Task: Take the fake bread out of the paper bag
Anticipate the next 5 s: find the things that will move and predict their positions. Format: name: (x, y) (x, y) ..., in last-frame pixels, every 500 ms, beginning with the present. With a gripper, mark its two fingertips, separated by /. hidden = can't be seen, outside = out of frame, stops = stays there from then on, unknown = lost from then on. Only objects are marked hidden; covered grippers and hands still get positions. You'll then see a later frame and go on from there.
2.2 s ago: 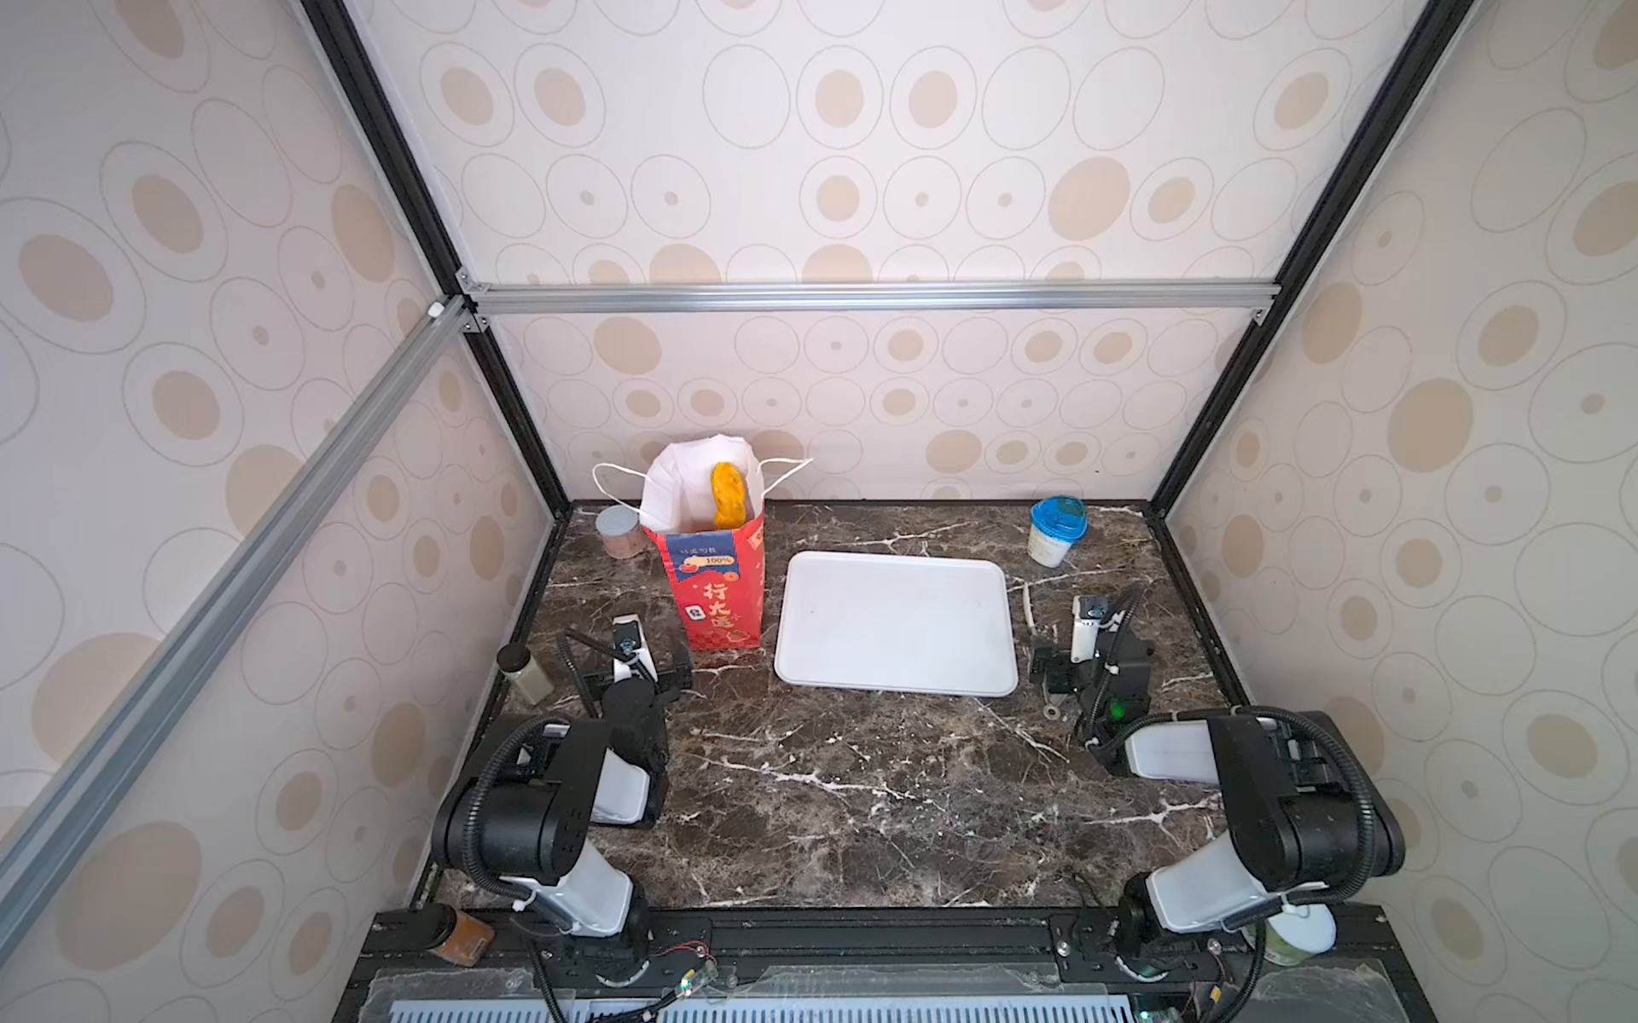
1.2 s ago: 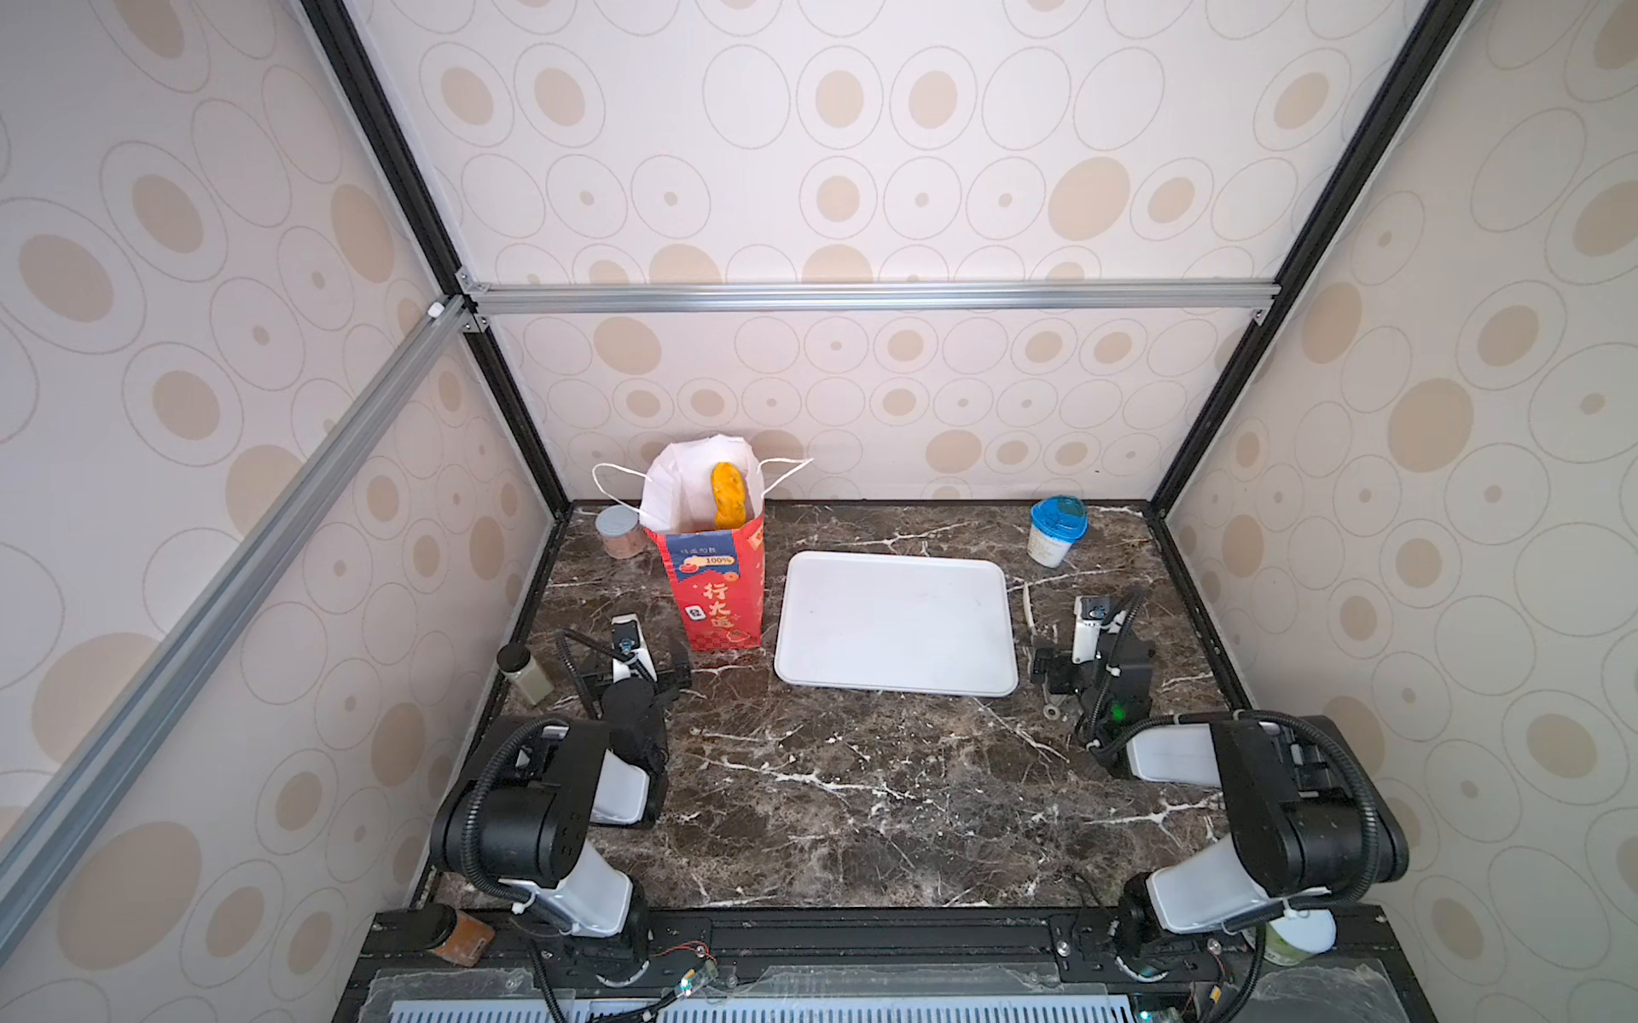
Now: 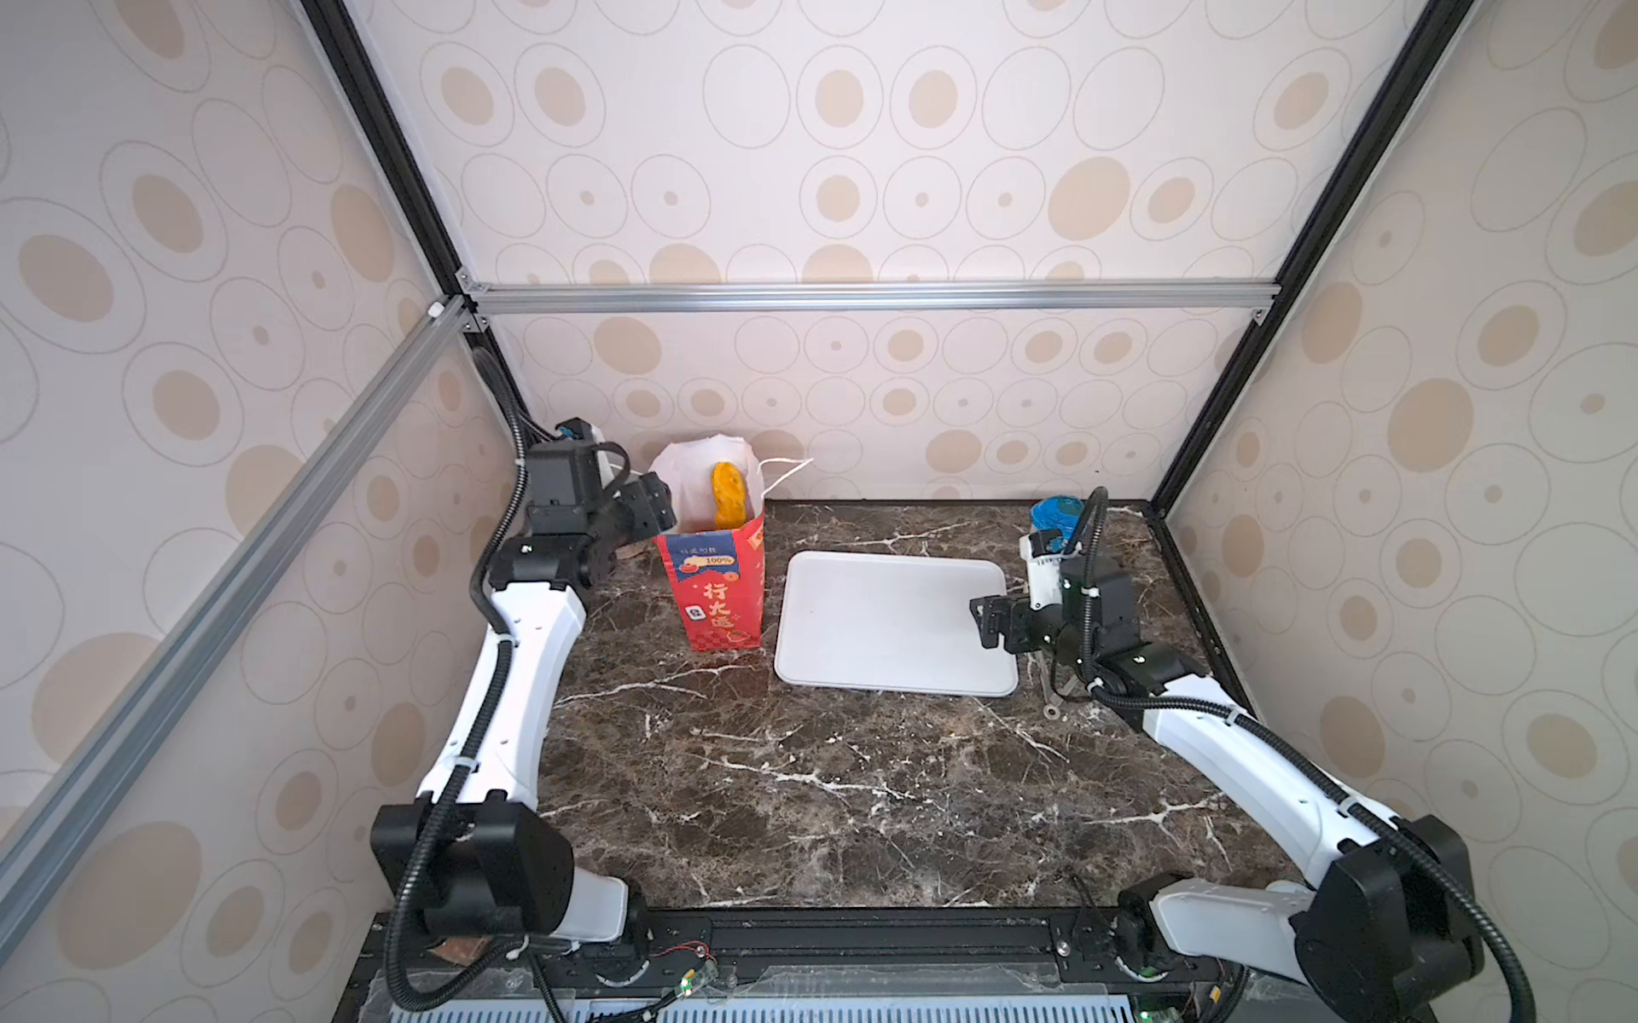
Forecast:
red paper bag: (709, 542) (709, 542) (711, 542) (717, 542) (706, 534) (709, 565) (729, 628) stops
long twisted bread: (729, 511) (729, 511) (731, 511) (733, 511) (720, 506) (725, 545) (751, 621) (754, 635) stops
robot's left gripper: (611, 509)/(663, 491) (627, 511)/(665, 494) (642, 493)/(670, 481) (674, 485)/(676, 484) (673, 451)/(675, 450) (723, 511)/(724, 512) (751, 575)/(752, 575) stops
robot's right gripper: (974, 601)/(1031, 593) (948, 609)/(1002, 598) (941, 609)/(992, 600) (941, 615)/(986, 607) (956, 617)/(997, 610) (974, 631)/(1027, 626) (1061, 653)/(1129, 668) (1039, 670)/(1100, 683) (1035, 661)/(1092, 674) (1048, 664)/(1080, 670) (1036, 675)/(1081, 678)

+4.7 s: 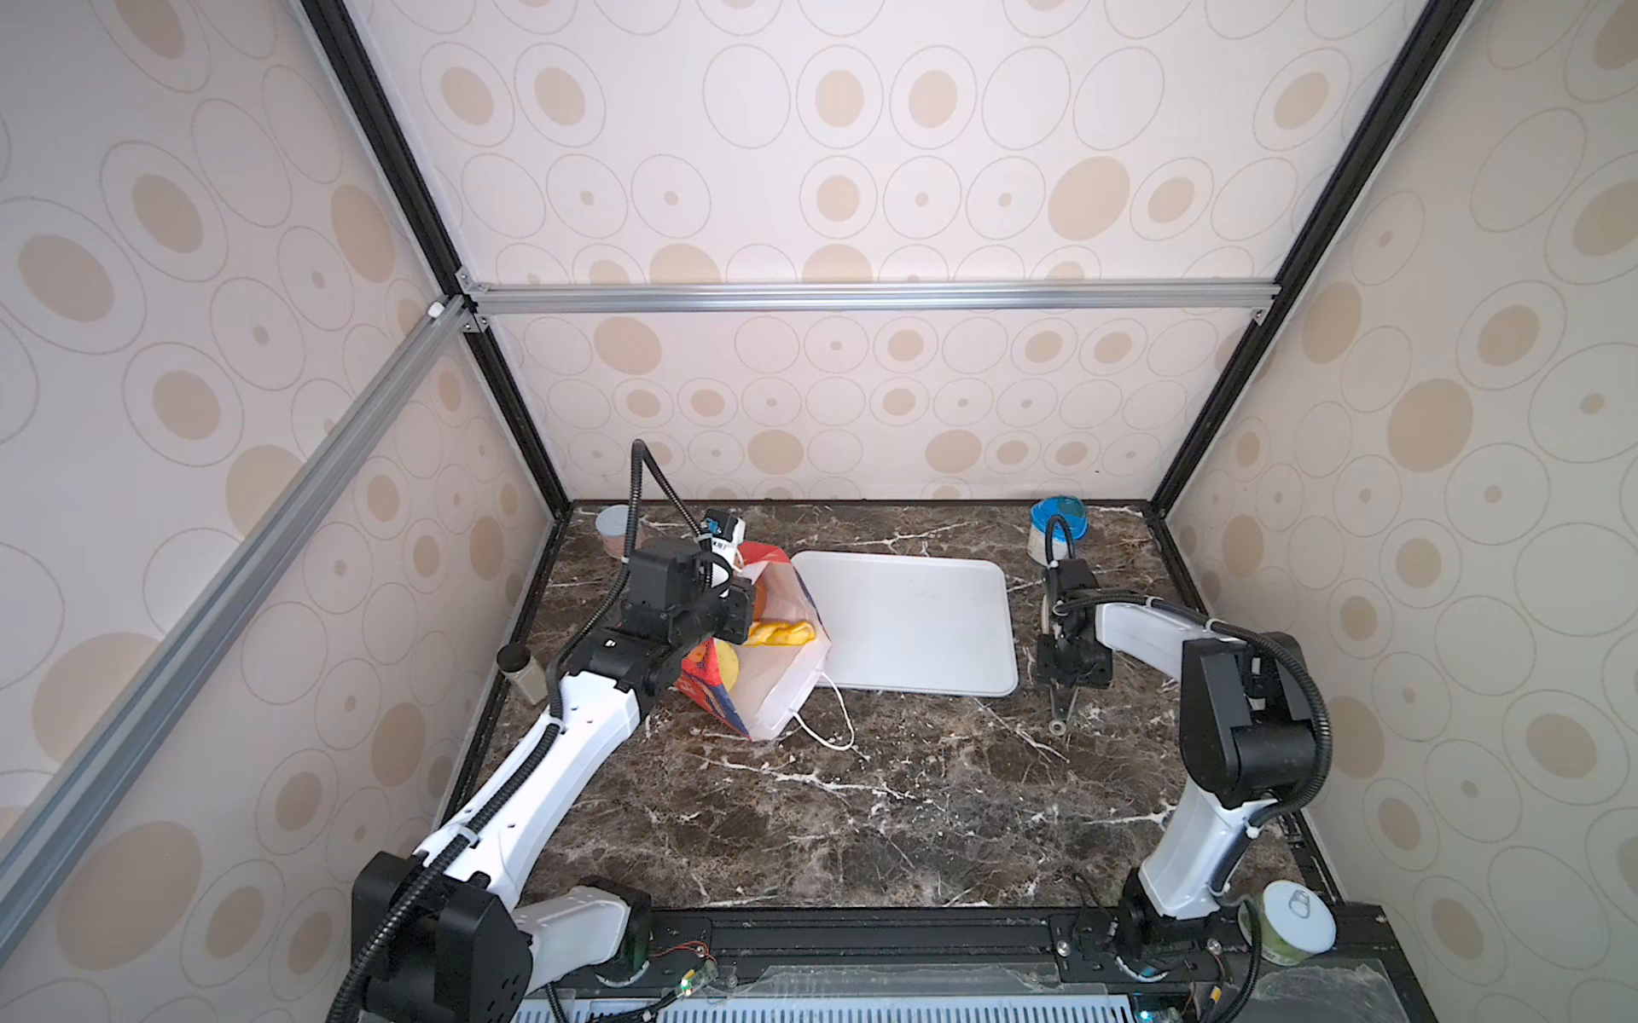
white-tipped tongs: (1052, 650) (1043, 656) (1048, 659) (1052, 658) (1056, 644) (977, 642) (892, 671) (855, 681) (857, 675) stops
robot's right gripper: (1047, 674)/(1082, 677) (1034, 676)/(1073, 680) (1040, 683)/(1067, 686) (1037, 673)/(1063, 677) (1040, 651)/(1064, 656) (970, 646)/(986, 650) (885, 685)/(896, 690) (842, 689)/(854, 701) (847, 676)/(860, 692) (857, 677)/(871, 694) (843, 663)/(856, 682)

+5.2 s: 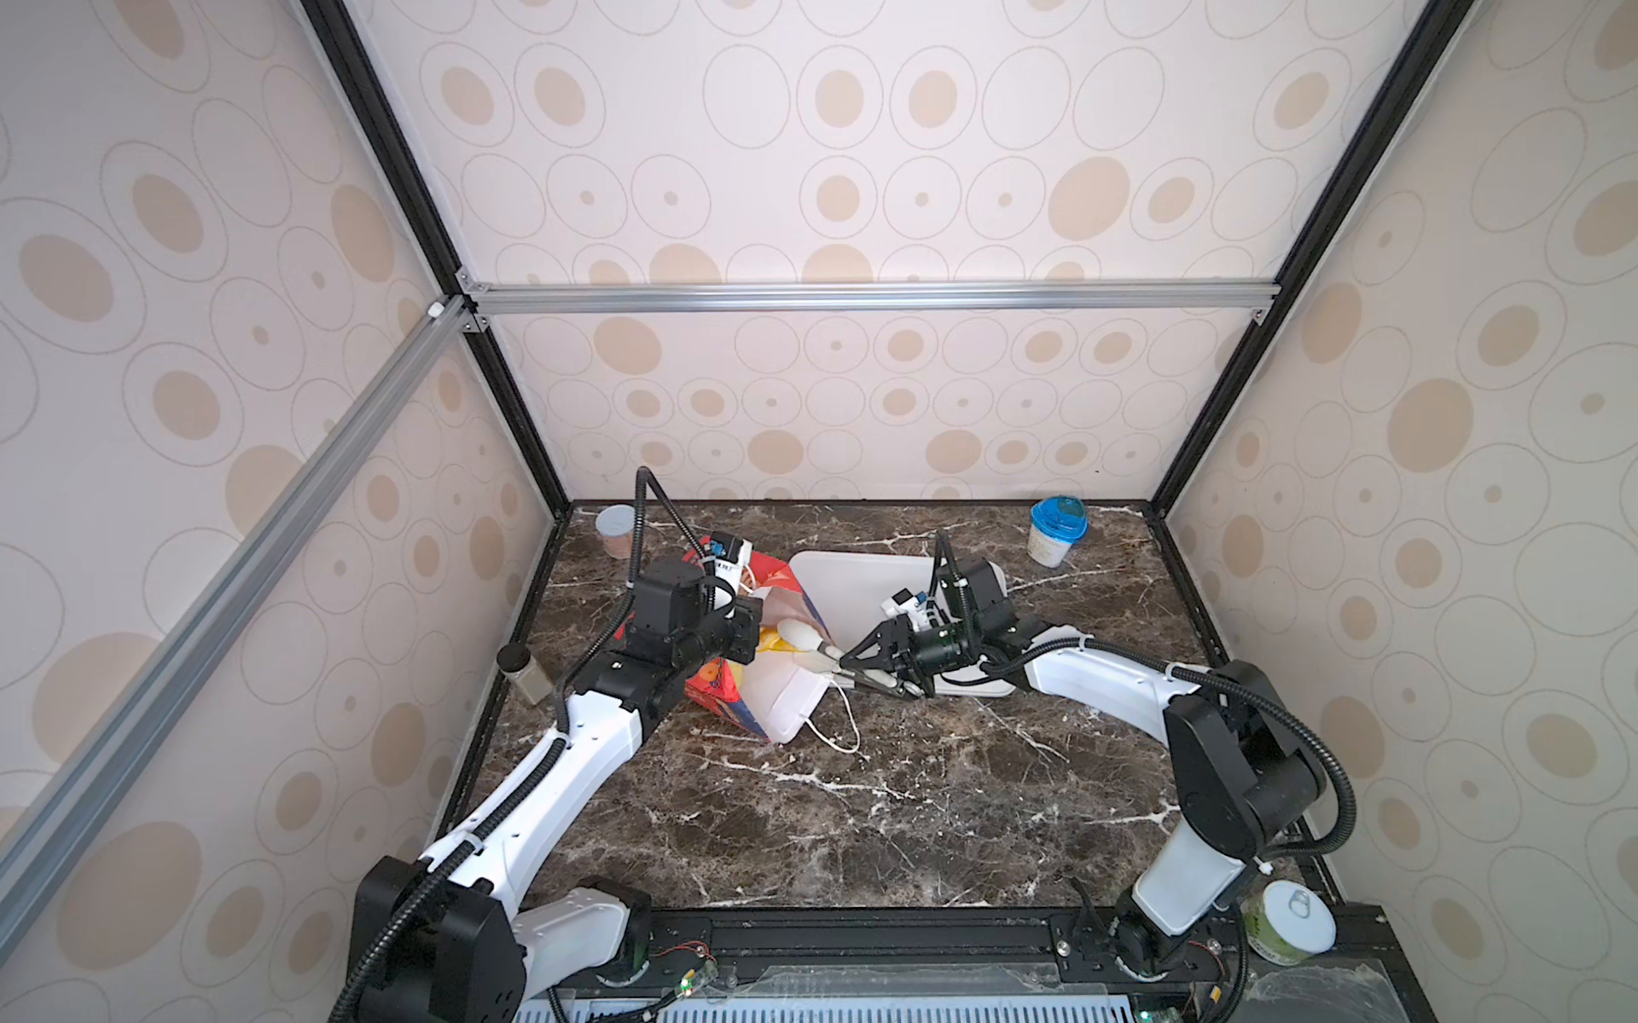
red paper bag: (737, 639) (731, 643) (720, 648) (703, 639) (694, 628) (682, 636) (683, 644) (684, 644) (688, 644) stops
long twisted bread: (763, 637) (761, 637) (774, 639) (802, 628) (863, 578) (879, 578) (862, 594) (873, 599) stops
white-tipped tongs: (850, 665) (838, 663) (861, 666) (894, 663) (962, 631) (964, 624) (944, 630) (958, 633) (968, 637) stops
robot's left gripper: (760, 603)/(762, 603) (757, 604)/(758, 605) (749, 588)/(751, 588) (738, 573)/(739, 573) (719, 561)/(720, 561) (702, 573)/(704, 573) (706, 584)/(708, 584) (711, 586)/(712, 586) stops
robot's right gripper: (841, 663)/(853, 682) (837, 665)/(844, 676) (855, 669)/(862, 678) (881, 676)/(888, 682) (971, 644)/(976, 650) (956, 623)/(960, 631) (935, 630)/(939, 639) (955, 635)/(962, 653) (965, 634)/(978, 650) (955, 644)/(974, 657) (976, 643)/(998, 652)

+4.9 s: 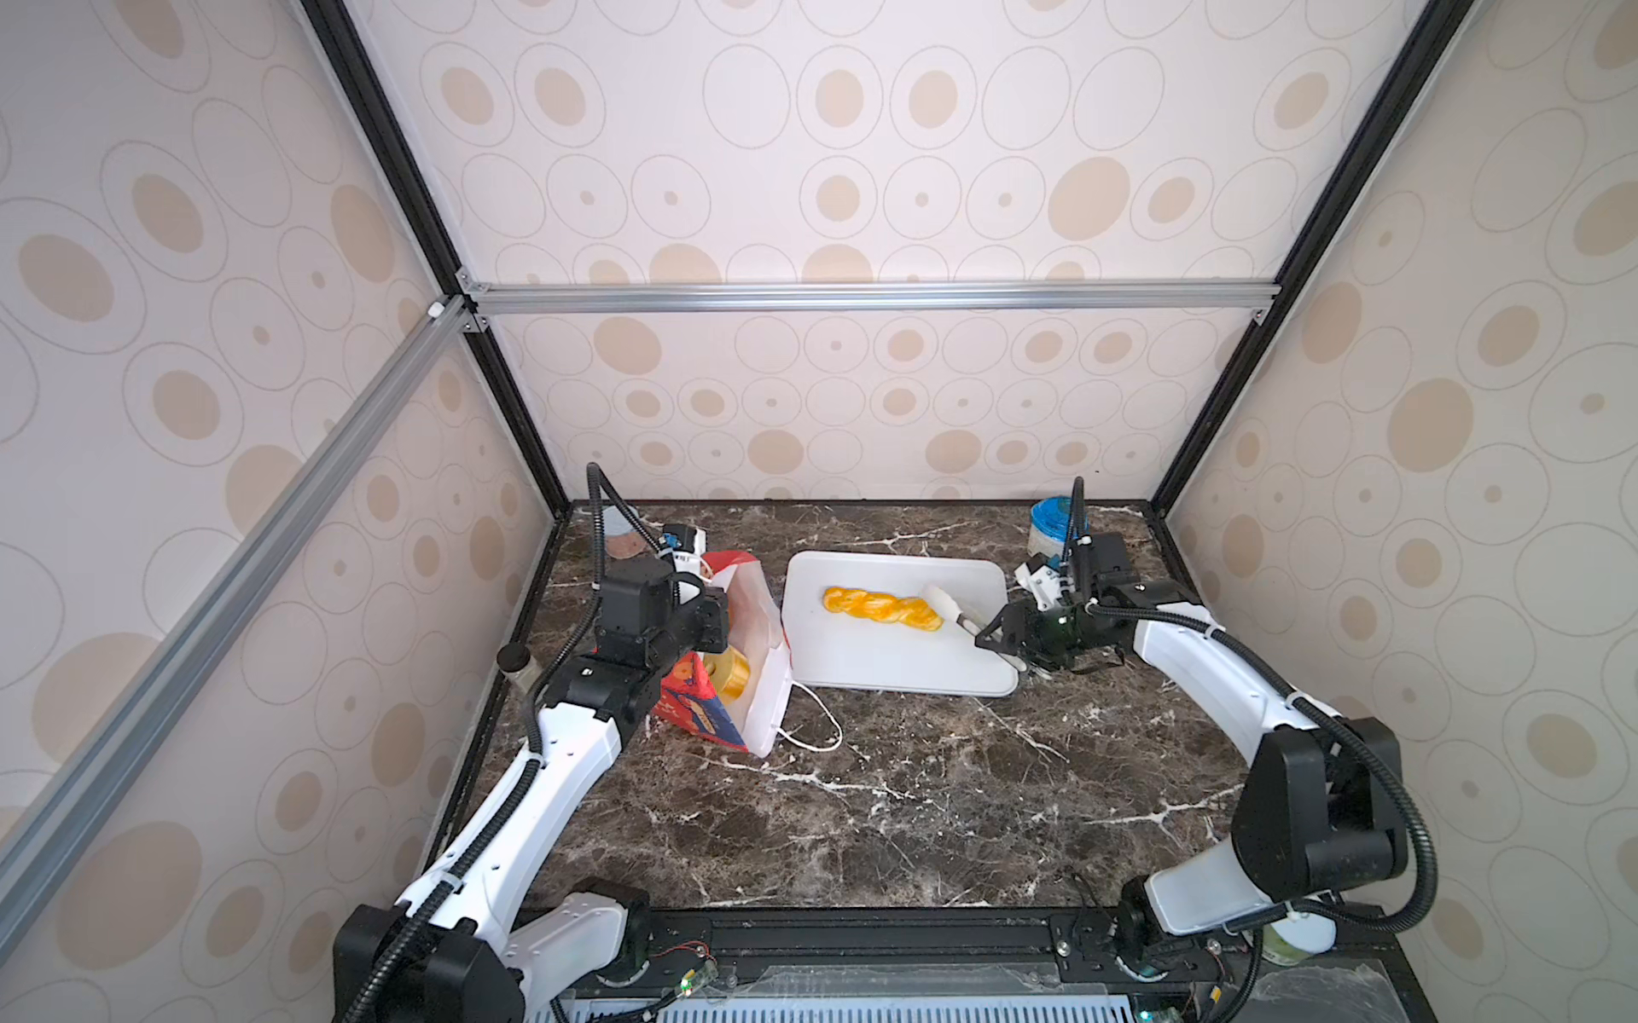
red paper bag: (694, 647) (704, 668) (717, 673) (718, 673) (719, 673) (717, 670) (708, 666) (704, 652) (688, 642) (673, 645) (671, 653)
yellow ring-shaped bread: (724, 673) (729, 693) (737, 698) (735, 699) (733, 700) (732, 698) (743, 690) (755, 688) (794, 639) (873, 588) (839, 629)
white-tipped tongs: (985, 634) (932, 675) (857, 744) (837, 730) (817, 717) (806, 708) (832, 708) (850, 713) (883, 685) (955, 652) (920, 674)
robot's left gripper: (719, 592)/(720, 592) (741, 614)/(742, 614) (754, 624)/(755, 624) (759, 630)/(760, 630) (758, 632)/(760, 633) (756, 635)/(757, 635) (745, 624)/(746, 624) (742, 593)/(743, 593) (722, 581)/(723, 581) (710, 586)/(711, 586) (695, 595)/(697, 595)
robot's right gripper: (977, 640)/(998, 649) (929, 689)/(943, 694) (857, 759)/(872, 766) (820, 722)/(839, 733) (808, 720)/(827, 730) (805, 721)/(815, 725) (823, 719)/(832, 721) (843, 726)/(852, 728) (885, 700)/(894, 701) (947, 664)/(954, 669) (910, 683)/(916, 689)

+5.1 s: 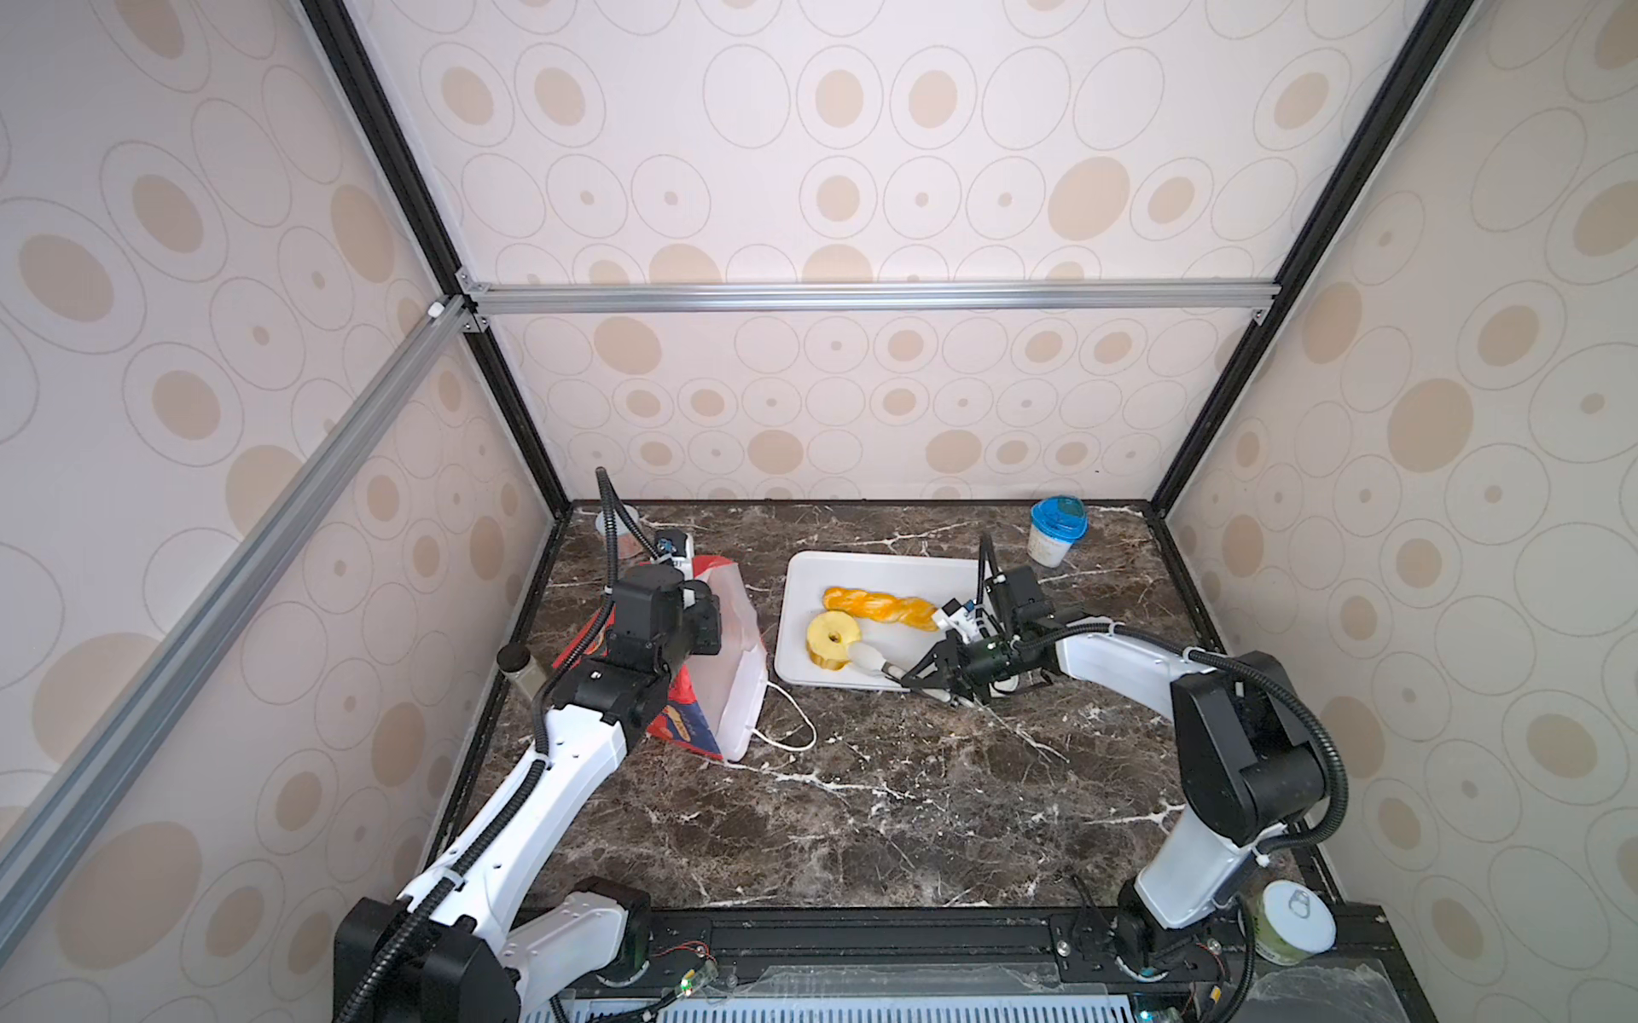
red paper bag: (671, 655) (675, 658) (685, 661) (704, 668) (714, 676) (717, 683) (720, 675) (721, 672) (716, 678) (706, 668) (682, 659)
round tan bun: hidden hidden hidden hidden hidden hidden hidden hidden hidden (749, 671) (811, 640)
white-tipped tongs: (914, 678) (905, 664) (923, 658) (914, 683) (831, 725) (801, 719) (785, 687) (780, 672) (801, 692) (828, 705) (889, 688)
robot's left gripper: (695, 595)/(697, 596) (703, 602)/(705, 603) (712, 603)/(713, 603) (739, 615)/(741, 615) (747, 629)/(748, 629) (755, 639)/(756, 639) (761, 640)/(762, 640) (757, 638)/(758, 638) (753, 636)/(754, 636) (746, 624)/(747, 625) (714, 606)/(715, 606)
robot's right gripper: (902, 683)/(908, 689) (891, 668)/(902, 679) (914, 667)/(926, 678) (911, 697)/(921, 703) (819, 740)/(832, 747) (790, 723)/(809, 731) (784, 677)/(805, 686) (773, 681)/(782, 684) (806, 706)/(814, 707) (820, 722)/(827, 723) (884, 700)/(889, 701)

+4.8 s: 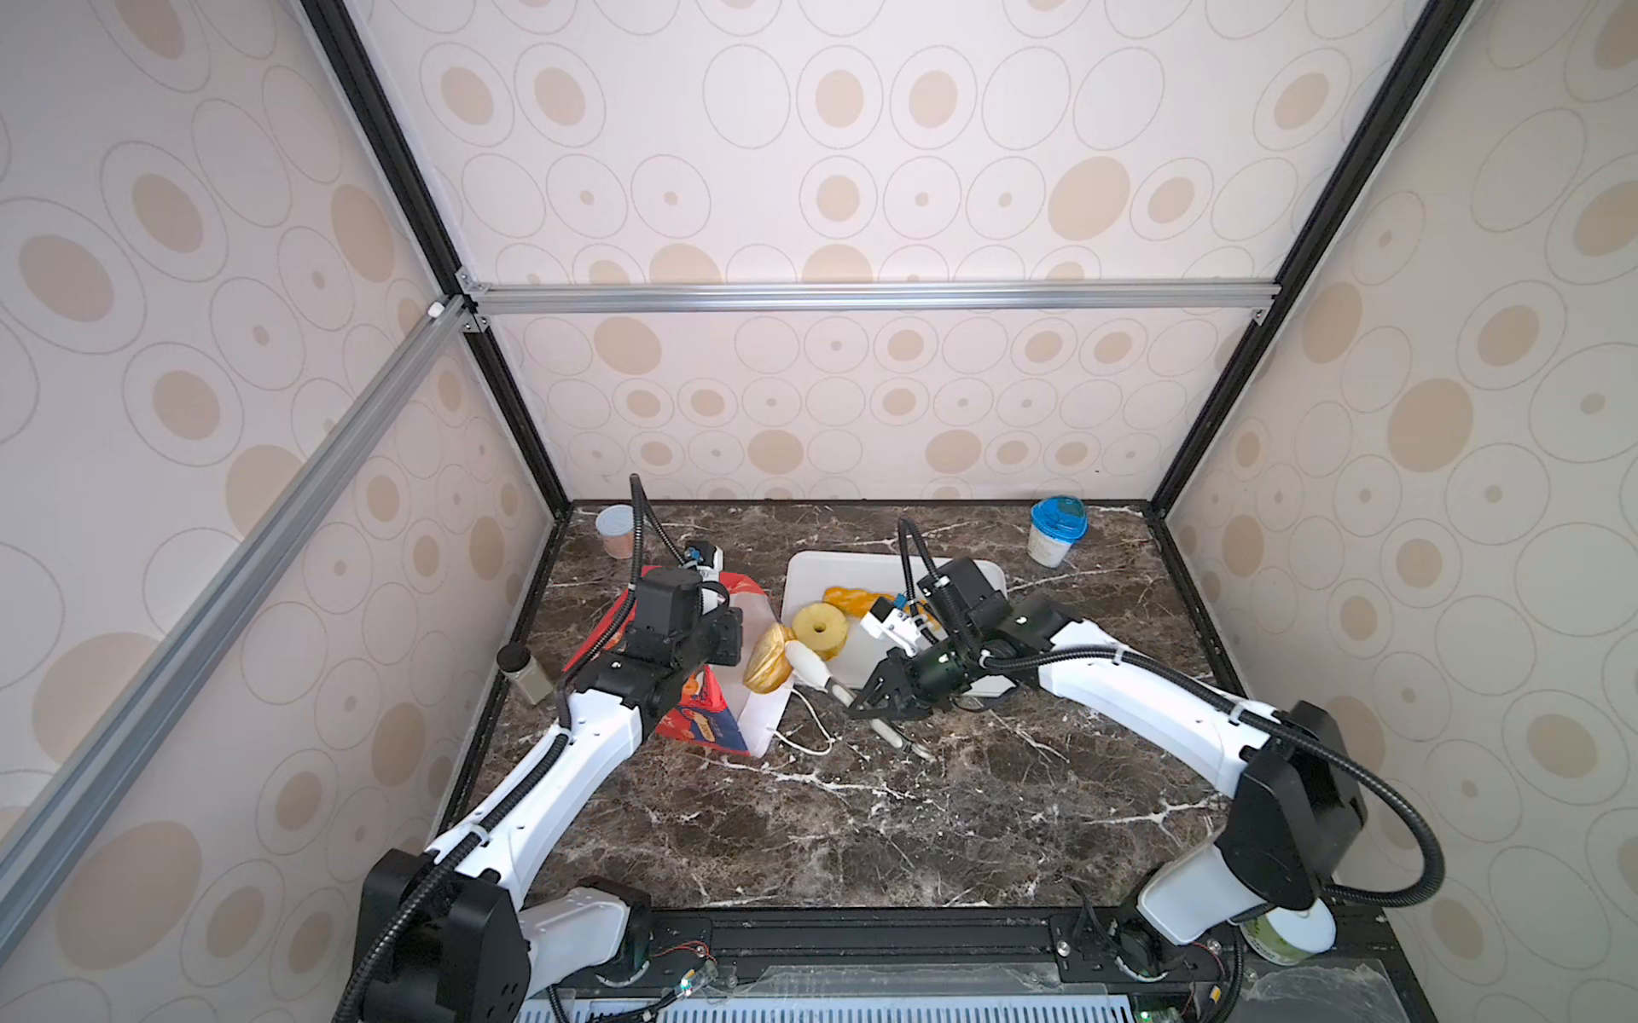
red paper bag: (688, 662) (673, 655) (677, 657) (680, 659) (687, 662) (697, 664) (713, 677) stops
round tan bun: (770, 660) (873, 611) (879, 624) (876, 627) (886, 641) (888, 644) (888, 644) (888, 644) hidden hidden hidden
white-tipped tongs: (855, 701) (939, 670) (941, 674) (938, 681) (955, 693) (958, 694) (886, 733) (819, 749) (775, 729) (768, 716) (805, 732)
robot's left gripper: (726, 613)/(727, 613) (710, 601)/(711, 601) (706, 601)/(708, 601) (716, 604)/(717, 605) (723, 606)/(724, 606) (734, 610)/(735, 610) (759, 641)/(760, 642) (777, 663)/(778, 664) (779, 663)/(781, 664) (775, 665)/(776, 665) (764, 664)/(765, 664)
robot's right gripper: (849, 713)/(855, 714) (931, 682)/(936, 685) (932, 682)/(937, 686) (930, 690)/(939, 698) (950, 702)/(961, 714) (960, 704)/(970, 716) (892, 763)/(901, 768) (807, 758)/(823, 765) (778, 738)/(795, 745) (777, 730)/(790, 736) (801, 744)/(809, 747)

